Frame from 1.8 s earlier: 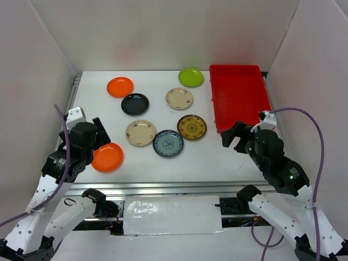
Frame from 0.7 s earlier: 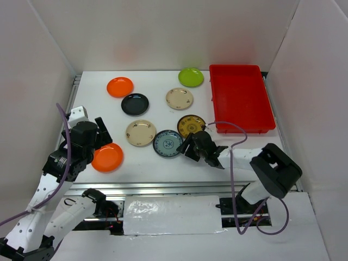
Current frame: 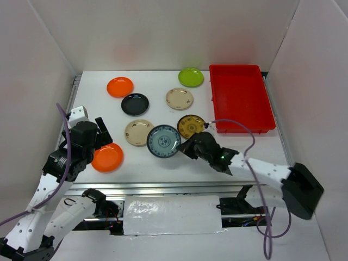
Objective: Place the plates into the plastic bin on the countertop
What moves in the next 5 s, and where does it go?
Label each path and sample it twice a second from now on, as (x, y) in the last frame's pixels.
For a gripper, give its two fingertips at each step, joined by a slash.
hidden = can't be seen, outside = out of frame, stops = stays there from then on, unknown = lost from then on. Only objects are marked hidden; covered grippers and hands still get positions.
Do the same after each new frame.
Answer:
blue patterned plate: (164, 141) (218, 100) (232, 92) (232, 94) (232, 95) (232, 95) (232, 95) (232, 95) (232, 95) (232, 95) hidden
beige floral plate: (140, 133) (140, 133) (140, 133) (140, 133) (140, 133) (140, 133) (139, 133) (145, 124) (190, 104) (233, 95) (233, 96)
robot's left gripper: (86, 140)/(106, 132) (86, 139)/(107, 132) (92, 139)/(112, 133) (99, 139)/(119, 135) (86, 142)/(106, 134) (85, 142)/(105, 133) (85, 142)/(104, 133) (84, 142)/(104, 133) (87, 139)/(106, 131) (92, 138)/(111, 132) (95, 138)/(115, 132)
robot's right gripper: (178, 147)/(178, 147) (236, 101)/(236, 101) (242, 97)/(242, 98) (240, 84)/(247, 98) (171, 123)/(185, 128) (145, 136)/(156, 140) (150, 135)/(155, 137) (152, 137)/(152, 137) (213, 93)/(213, 93) (240, 104)/(240, 104) (239, 92)/(245, 106)

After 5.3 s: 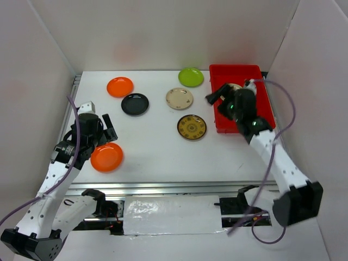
yellow patterned plate: (192, 127) (192, 127) (191, 127) (182, 125) (211, 107) (235, 94) (234, 94) stops
orange plate: (107, 157) (107, 157) (107, 157) (107, 157) (107, 157) (107, 157) (107, 157) (107, 157) (106, 157) (111, 150) (160, 106)
robot's left gripper: (94, 137)/(113, 131) (92, 138)/(112, 132) (93, 138)/(113, 132) (92, 138)/(112, 131) (92, 138)/(112, 131) (94, 137)/(113, 131) (95, 137)/(114, 131) (71, 147)/(90, 134) (69, 148)/(87, 134) (69, 148)/(87, 134) (77, 143)/(96, 132)
robot's right gripper: (208, 98)/(221, 108) (196, 142)/(208, 154) (192, 132)/(196, 138) (192, 133)/(192, 133) (231, 102)/(231, 102) (243, 99)/(243, 99) (241, 84)/(247, 99) (148, 136)/(163, 139) (112, 154)/(125, 157) (119, 158)/(119, 158) (173, 100)/(173, 100)

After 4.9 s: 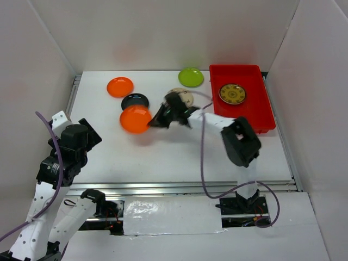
orange plate: (136, 119) (221, 81) (231, 92) stops
black plate: (135, 104) (135, 104) (135, 104) (135, 104) (135, 104) (137, 103) (149, 106) (164, 119) (177, 113) (229, 86) (238, 88)
robot's left gripper: (74, 144)/(93, 132) (85, 140)/(105, 131) (92, 138)/(112, 132) (111, 135)/(125, 124) (120, 127)/(129, 115) (127, 111)/(127, 111) (136, 109)/(136, 109) (152, 122)/(152, 122) (150, 115)/(157, 112) (129, 109)/(144, 100) (112, 108)/(125, 97)
robot's right gripper: (149, 125)/(149, 125) (234, 97)/(234, 97) (237, 98)/(239, 105) (232, 73)/(241, 88) (199, 124)/(208, 131) (200, 136)/(207, 136) (190, 126)/(202, 131) (181, 112)/(189, 115) (182, 114)/(182, 114) (243, 90)/(243, 90) (242, 90)/(247, 102)

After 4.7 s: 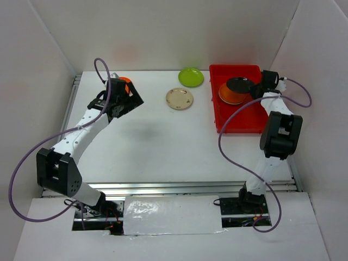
black plate: (241, 85) (236, 89) (232, 91) stops
orange plate: (120, 87) (120, 87) (120, 87) (121, 86) (135, 89) (158, 100) (184, 100) (215, 96) (235, 94) (233, 91) (233, 91)
robot's left gripper: (126, 110)/(141, 101) (109, 110)/(122, 99) (110, 111)/(118, 99) (110, 96)/(112, 91) (114, 103)/(114, 103) (150, 103)/(150, 103) (147, 107)/(159, 101) (152, 101)/(165, 93) (155, 102)/(167, 94) (159, 104)/(171, 97) (168, 100)/(168, 100)
robot's right gripper: (250, 91)/(250, 91) (241, 87)/(248, 101) (219, 91)/(227, 100) (198, 122)/(204, 121) (196, 117)/(203, 119) (181, 97)/(189, 102) (183, 105)/(183, 105) (250, 97)/(250, 97) (244, 88)/(249, 102) (232, 81)/(240, 96) (218, 97)/(227, 107)

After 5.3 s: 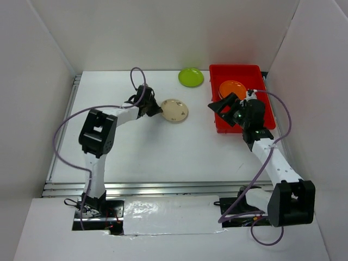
beige floral plate: (174, 110) (180, 117) (205, 103) (227, 86) (233, 91) stops
robot's left gripper: (161, 110)/(161, 110) (166, 115)/(166, 115) (158, 119)/(172, 113) (152, 119)/(167, 113) (155, 125)/(170, 120) (160, 120)/(173, 114) (165, 113)/(175, 104) (129, 119)/(142, 109) (102, 136)/(118, 127) (106, 134)/(121, 128) (108, 133)/(123, 127)
robot's right gripper: (209, 105)/(219, 114) (190, 115)/(199, 120) (203, 114)/(203, 114) (235, 92)/(235, 92) (237, 86)/(243, 100) (216, 93)/(226, 106) (217, 114)/(224, 124) (179, 99)/(185, 114) (178, 91)/(178, 106) (184, 81)/(182, 95) (185, 80)/(184, 91)

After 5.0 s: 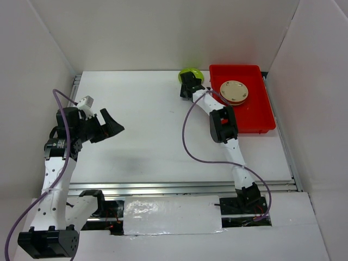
green plate: (191, 77) (191, 77) (191, 77) (191, 76) (187, 69) (183, 61) (195, 60) (245, 69) (237, 86) (235, 91) (235, 91)
robot's left gripper: (108, 133)/(123, 127) (109, 132)/(124, 127) (110, 133)/(124, 127) (109, 132)/(124, 127) (106, 132)/(121, 127) (103, 132)/(119, 127) (101, 133)/(117, 127) (101, 134)/(117, 128) (101, 134)/(117, 128) (101, 134)/(117, 128) (93, 132)/(110, 124)
robot's right gripper: (185, 80)/(184, 91) (186, 81)/(186, 88) (188, 83)/(188, 86) (188, 85)/(188, 85) (184, 82)/(184, 83) (173, 66)/(173, 67) (192, 71)/(192, 71) (242, 81)/(242, 82) (235, 96)/(235, 96) (238, 83)/(238, 99) (233, 67)/(240, 83)

